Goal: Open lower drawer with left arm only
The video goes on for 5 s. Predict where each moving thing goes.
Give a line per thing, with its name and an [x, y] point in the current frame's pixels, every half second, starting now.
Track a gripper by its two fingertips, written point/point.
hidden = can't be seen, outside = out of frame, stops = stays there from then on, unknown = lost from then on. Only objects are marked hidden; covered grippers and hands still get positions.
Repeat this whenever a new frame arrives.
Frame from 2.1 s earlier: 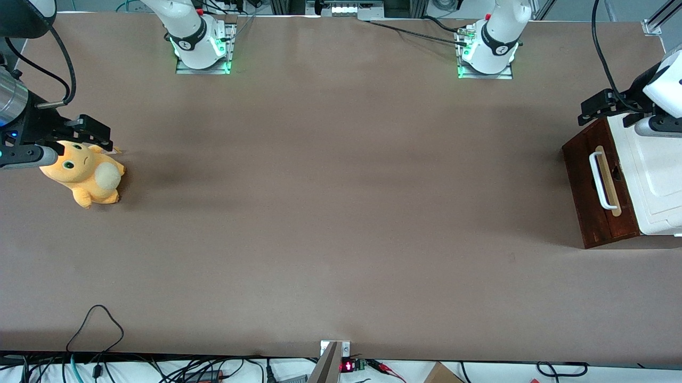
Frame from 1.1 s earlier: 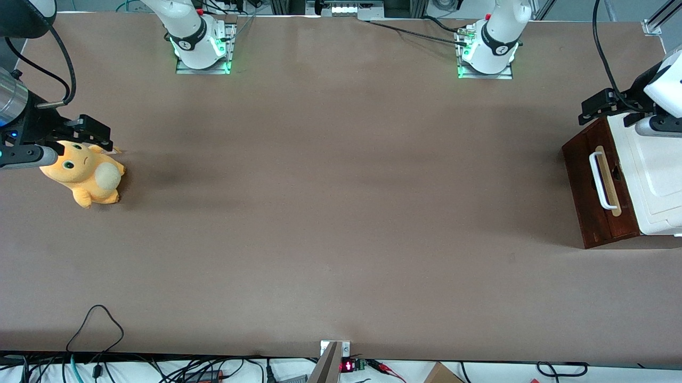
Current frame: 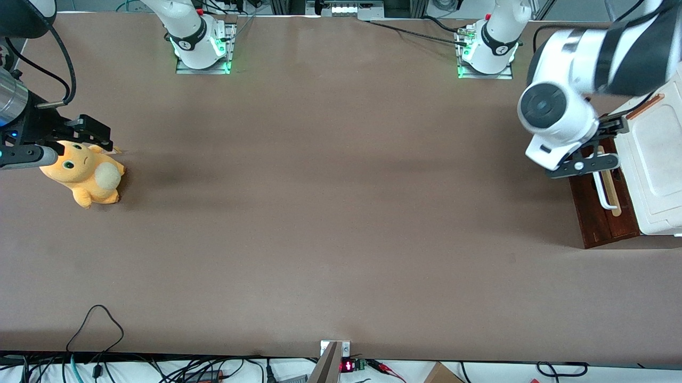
gripper: [570, 144]/[613, 134] [569, 153]/[599, 141] [574, 164]/[597, 156] [582, 172]/[605, 164] [585, 177]/[609, 170] [585, 179]/[609, 171] [591, 180]/[615, 174] [600, 181]/[616, 177] [605, 180]/[618, 176] stops

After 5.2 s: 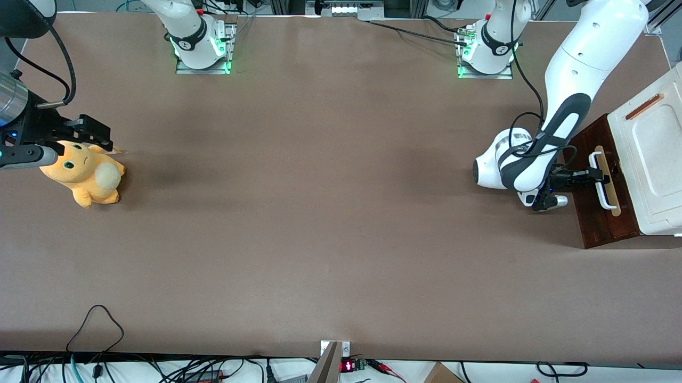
dark wooden drawer with white handle: [633, 179] [628, 179] [606, 180] [596, 181] stops
gripper: [608, 181]/[613, 179] [608, 181]/[610, 180] [579, 183]/[582, 182] [570, 185]/[577, 182] [555, 187]/[576, 177] [535, 174]/[567, 162] [549, 157]/[595, 148] [576, 147]/[619, 142] [580, 141]/[622, 139] [584, 140]/[627, 138] [591, 137]/[636, 137]

